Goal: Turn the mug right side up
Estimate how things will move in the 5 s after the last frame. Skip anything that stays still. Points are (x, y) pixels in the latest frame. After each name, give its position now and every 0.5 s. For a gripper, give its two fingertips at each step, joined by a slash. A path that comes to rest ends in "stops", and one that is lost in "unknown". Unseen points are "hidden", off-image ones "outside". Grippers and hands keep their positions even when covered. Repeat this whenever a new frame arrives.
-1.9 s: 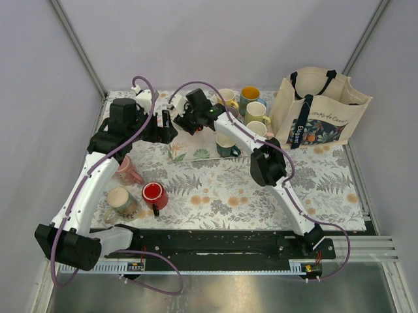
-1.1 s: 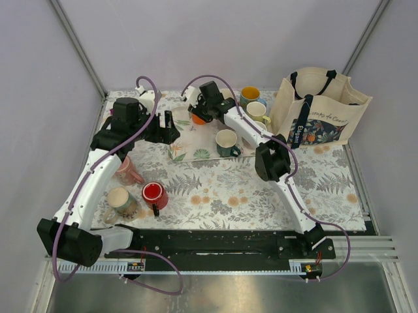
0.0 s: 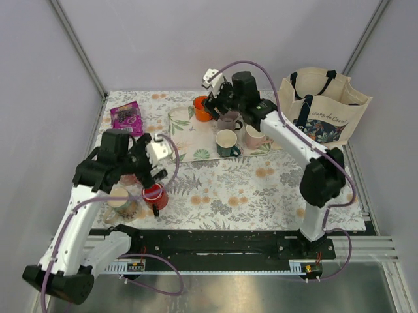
red mug: (155, 196) hidden hidden hidden (180, 179) (180, 179) (177, 182) (175, 183) (174, 183) (175, 178) (173, 178)
robot's left gripper: (154, 154)/(164, 177) (156, 187)/(152, 210) (173, 175)/(171, 195) (187, 166)/(198, 181) (149, 141)/(166, 157) (134, 168)/(155, 168) (128, 171)/(146, 163) stops
robot's right gripper: (203, 110)/(213, 94) (217, 147)/(224, 131) (230, 156)/(238, 139) (235, 162)/(245, 145) (210, 170)/(222, 158) (183, 181)/(196, 168) (180, 188)/(193, 173) (184, 191)/(197, 175) (172, 192)/(185, 178) (181, 189)/(192, 175) (183, 188)/(187, 181)

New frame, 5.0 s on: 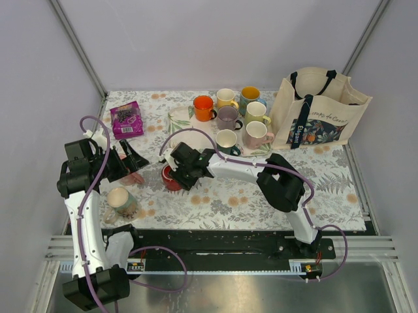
red mug: (173, 178) (176, 164) (179, 146) (172, 146) (172, 144) (173, 143) (172, 155) (174, 169) (177, 172) (177, 173) (181, 171)
robot's left gripper: (130, 170)/(148, 161) (129, 166)/(149, 162) (130, 141)/(148, 162) (146, 142)/(154, 164) (155, 139)/(161, 154) (162, 137)/(162, 139) (160, 147)/(160, 148) (167, 166)/(167, 167) (167, 166)/(168, 167) (168, 166)/(168, 167) (157, 155)/(169, 159)
robot's right gripper: (183, 188)/(187, 181) (190, 185)/(191, 183) (190, 156)/(191, 155) (184, 161)/(184, 161) (184, 159)/(184, 159) (184, 157)/(184, 158) (187, 144)/(190, 146) (206, 149)/(210, 129) (199, 167)/(196, 150) (193, 172)/(189, 164) (196, 171)/(195, 168)

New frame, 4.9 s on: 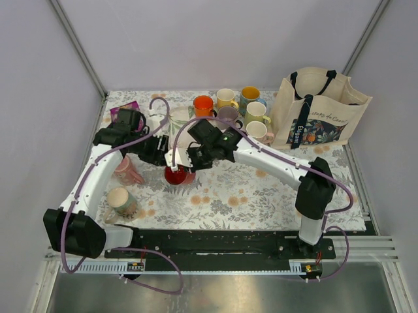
red mug: (179, 173) (193, 152) (188, 127) (198, 127) (200, 127) (202, 127) stops
robot's left gripper: (161, 159)/(171, 163) (129, 141)/(145, 142) (122, 142)/(138, 142) (125, 142)/(139, 141) (128, 145)/(141, 144) (131, 146)/(144, 145) (133, 148)/(145, 147) (130, 149)/(144, 147) (107, 152)/(129, 148) (110, 161)/(130, 154) (128, 168)/(145, 161)
robot's right gripper: (193, 169)/(192, 165) (203, 150)/(203, 147) (196, 127)/(197, 124) (206, 127)/(207, 124) (209, 127)/(210, 124) (215, 128)/(217, 124) (216, 128)/(219, 121) (214, 123)/(218, 115) (214, 139)/(220, 128) (220, 159)/(225, 149) (214, 161)/(220, 152)

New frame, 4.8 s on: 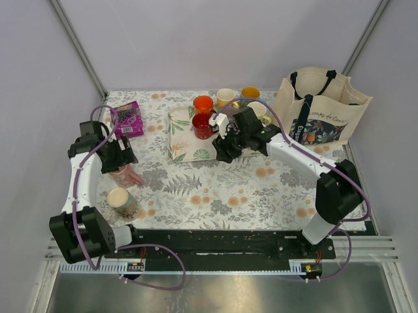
pink patterned mug: (125, 173) (129, 174) (131, 174) (143, 174) (155, 173) (156, 174) (166, 177) (177, 182) (184, 185) (192, 190) (193, 193)
robot's left gripper: (120, 169)/(137, 161) (129, 163)/(145, 155) (108, 157)/(129, 151) (128, 174)/(145, 166) (140, 173)/(155, 166) (139, 158)/(150, 152) (152, 171)/(160, 167) (162, 176)/(170, 173) (172, 167)/(180, 168) (187, 167)/(197, 172) (161, 143)/(176, 150)
robot's right gripper: (217, 159)/(223, 150) (212, 163)/(218, 153) (212, 163)/(218, 153) (211, 164)/(216, 155) (204, 175)/(208, 165) (205, 177)/(208, 167) (212, 181)/(214, 170) (209, 180)/(210, 169) (209, 178)/(211, 167) (225, 182)/(226, 170) (212, 188)/(210, 175)

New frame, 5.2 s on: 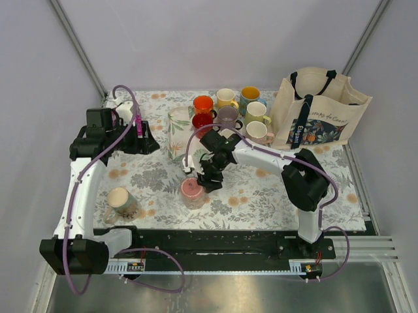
pink patterned mug: (193, 193) (192, 197) (190, 192) (197, 190) (210, 179) (215, 174) (210, 175) (191, 171) (189, 173) (187, 178) (185, 175)
robot's left gripper: (143, 145)/(159, 146) (135, 152)/(150, 151) (135, 152)/(150, 150) (145, 154)/(160, 158) (152, 156)/(165, 168) (152, 160)/(166, 171) (167, 163)/(179, 179) (172, 163)/(185, 178) (177, 164)/(184, 172) (180, 168)/(181, 169) (180, 167)/(181, 168)
robot's right gripper: (207, 193)/(204, 182) (215, 202)/(214, 193) (211, 198)/(211, 194) (213, 191)/(213, 188) (209, 187)/(210, 185) (210, 181)/(210, 180) (199, 173)/(200, 172) (184, 156)/(184, 157) (184, 154)/(185, 156) (187, 155)/(190, 159) (214, 141)/(222, 141)

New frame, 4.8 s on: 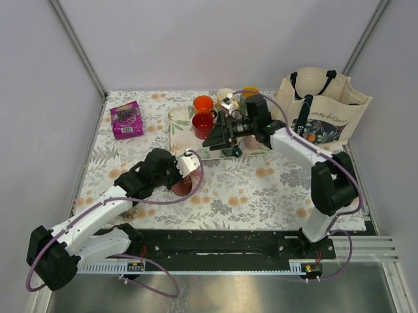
pink patterned mug: (186, 181) (182, 162) (179, 148) (180, 144) (180, 139) (180, 133) (179, 127) (179, 121) (178, 116) stops
robot's left gripper: (180, 172)/(181, 173) (172, 151)/(173, 153) (173, 143)/(174, 144) (172, 135)/(174, 137) (165, 127)/(176, 134) (168, 151)/(183, 154) (172, 144)/(185, 145) (166, 131)/(179, 131) (169, 125)/(181, 126) (156, 128)/(170, 131) (113, 154)/(134, 167)
robot's right gripper: (203, 145)/(210, 148) (229, 150)/(241, 141) (235, 156)/(247, 146) (235, 163)/(247, 153) (236, 166)/(248, 157) (235, 166)/(247, 157) (236, 165)/(249, 156) (237, 165)/(249, 156) (237, 166)/(250, 156) (242, 170)/(255, 158) (249, 170)/(263, 160)

